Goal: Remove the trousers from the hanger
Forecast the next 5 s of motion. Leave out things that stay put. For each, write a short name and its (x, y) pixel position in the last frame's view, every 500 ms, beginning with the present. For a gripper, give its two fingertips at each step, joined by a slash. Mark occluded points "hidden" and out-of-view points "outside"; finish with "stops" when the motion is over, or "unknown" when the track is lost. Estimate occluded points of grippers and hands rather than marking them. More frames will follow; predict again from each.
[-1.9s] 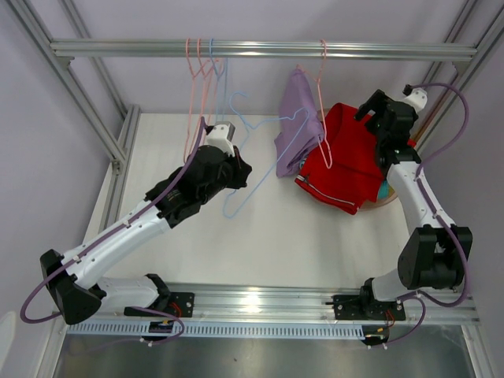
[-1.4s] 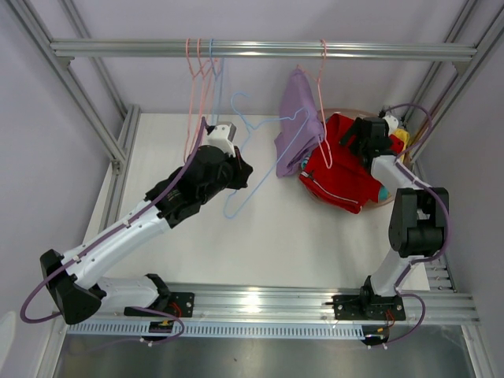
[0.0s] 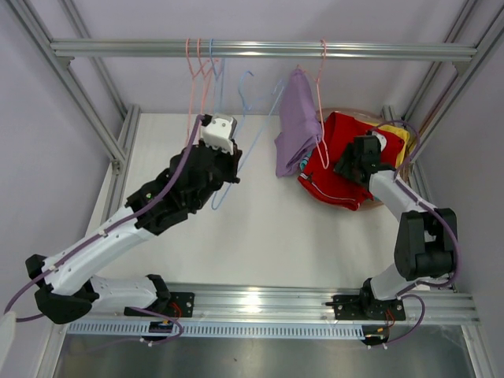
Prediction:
blue wire hanger: (247, 135) (248, 107) (241, 94) (225, 96) (223, 99) stops
robot's left gripper: (240, 151)/(240, 151) (241, 116)/(241, 116) (231, 102)/(231, 102) (223, 109)/(223, 109) (218, 116)/(218, 116) (213, 126)/(225, 127) (254, 109)/(275, 116) (308, 120)/(329, 131) (326, 101)/(349, 113) (321, 105)/(346, 120) (308, 98)/(339, 113)
robot's right gripper: (338, 168)/(354, 176) (339, 157)/(359, 166) (335, 163)/(355, 172) (333, 165)/(353, 173) (331, 172)/(351, 180) (331, 170)/(351, 178) (332, 170)/(352, 178) (327, 178)/(346, 186) stops

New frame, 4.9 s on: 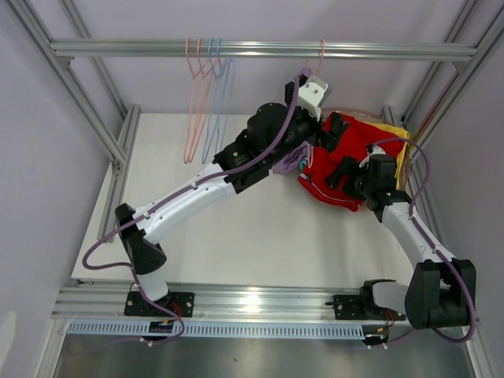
purple trousers: (296, 128) (297, 128) (298, 126) (296, 125) (296, 125) (296, 126) (297, 126) (297, 125) (290, 130) (278, 138) (260, 159)
pink wire hanger: (313, 106) (313, 106) (317, 104) (315, 104) (314, 104) (314, 104) (315, 104) (316, 103) (304, 108) (283, 115) (263, 120)
robot's left gripper: (318, 102)/(347, 122) (305, 103)/(333, 113) (334, 103)/(349, 108) (323, 124)/(338, 129) (317, 118)/(334, 125) (320, 113)/(338, 117) (332, 114)/(336, 115) (335, 114)/(335, 114) (336, 110)/(336, 110) (311, 121)/(311, 121) (276, 132)/(276, 132)
robot's right gripper: (326, 180)/(344, 187) (325, 180)/(342, 188) (323, 180)/(340, 187) (322, 180)/(339, 187) (321, 180)/(339, 187) (319, 180)/(336, 187) (317, 180)/(334, 187) (317, 180)/(334, 187) (317, 180)/(334, 187) (318, 182)/(335, 188) (310, 183)/(329, 184)

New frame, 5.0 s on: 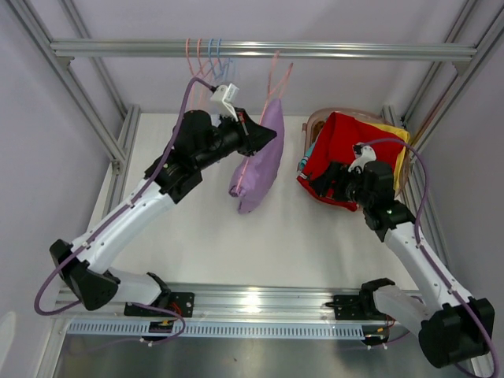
purple trousers: (260, 159) (258, 169) (257, 179) (255, 189) (256, 190) (255, 189) (256, 189) (257, 189) (258, 189) (259, 189) (261, 193)
pink wire hanger: (263, 120) (255, 132) (247, 145) (239, 157) (240, 158) (240, 158) (241, 159) (242, 159) stops
robot's left gripper: (276, 132)/(276, 132) (248, 153)/(248, 153) (247, 161)/(247, 161) (249, 163)/(249, 163) (250, 165)/(250, 165) stops
robot's right gripper: (310, 183)/(329, 184) (264, 220)/(285, 203) (248, 223)/(270, 204) (241, 223)/(264, 204) (237, 227)/(259, 208) (245, 203)/(269, 187) (233, 209)/(253, 193) (240, 197)/(251, 189) (244, 195)/(244, 195) (258, 189)/(258, 189) (267, 185)/(269, 184)

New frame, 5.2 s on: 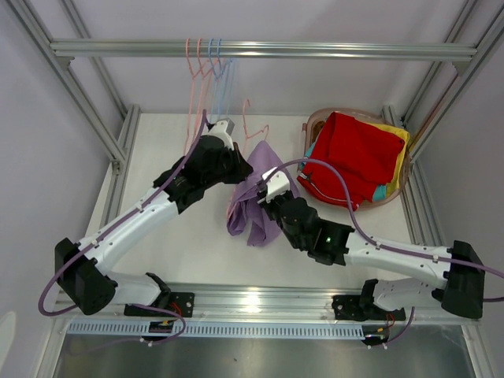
purple trousers: (261, 195) (262, 194) (262, 192) (262, 191) (261, 190) (261, 190) (261, 190) (261, 190) (261, 190) (259, 191) (271, 177)
robot's right gripper: (263, 189)/(269, 185) (246, 214)/(261, 203) (240, 221)/(258, 207) (241, 227)/(263, 212) (251, 232)/(272, 217) (249, 216)/(269, 203) (246, 206)/(268, 194) (243, 199)/(266, 188) (243, 191)/(261, 182) (255, 181)/(255, 181) (279, 140)/(279, 140)

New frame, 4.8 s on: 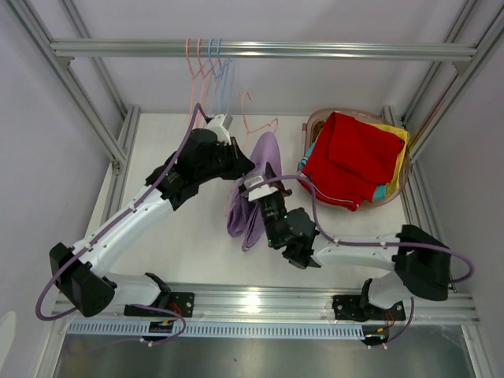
purple trousers: (257, 191) (300, 148) (337, 159) (369, 173) (371, 174) (370, 162) (368, 153) (369, 152) (367, 151) stops
pink wire hanger: (249, 154) (254, 157) (259, 161) (263, 165) (264, 165) (266, 166) (267, 167) (268, 167) (271, 170) stops
robot's left gripper: (253, 165)/(253, 165) (259, 169)/(259, 169) (263, 174)/(263, 174) (267, 177)/(267, 177) (267, 176)/(267, 176) (269, 177)/(269, 177) (269, 178)/(269, 178) (270, 179)/(270, 179) (274, 182)/(274, 182) (276, 184)/(276, 184) (277, 186)/(277, 186)
robot's right gripper: (267, 162)/(267, 162) (325, 110)/(325, 110) (403, 129)/(403, 129) (416, 138)/(416, 138) (379, 124)/(379, 124) (360, 122)/(360, 122) (355, 109)/(355, 109) (336, 106)/(361, 108) (357, 117)/(368, 119) (361, 174)/(364, 175) (363, 141)/(369, 143)

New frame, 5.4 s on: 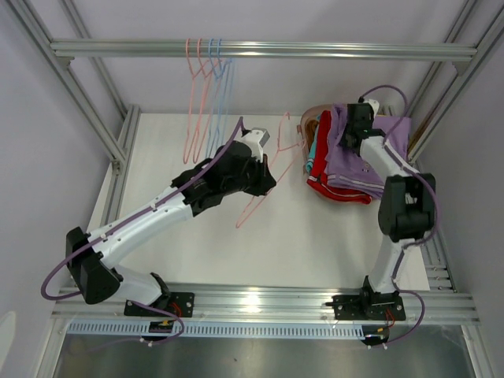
pink wire hanger: (273, 171) (266, 163) (257, 149) (248, 124) (245, 103) (241, 97) (246, 99) (251, 100) stops
robot's left gripper: (275, 183)/(275, 183) (273, 180)/(273, 180) (260, 166)/(260, 166) (247, 133)/(247, 133) (249, 112)/(249, 112) (247, 107)/(247, 107) (248, 119)/(251, 119) (240, 130)/(260, 134) (180, 132)/(213, 135) (168, 149)/(201, 150) (187, 155)/(204, 156)
robot's right gripper: (349, 141)/(354, 142) (346, 144)/(355, 146) (358, 153)/(363, 155) (352, 156)/(360, 159) (349, 149)/(362, 155) (340, 155)/(353, 160) (334, 160)/(347, 165) (331, 162)/(344, 167) (329, 165)/(342, 170) stops

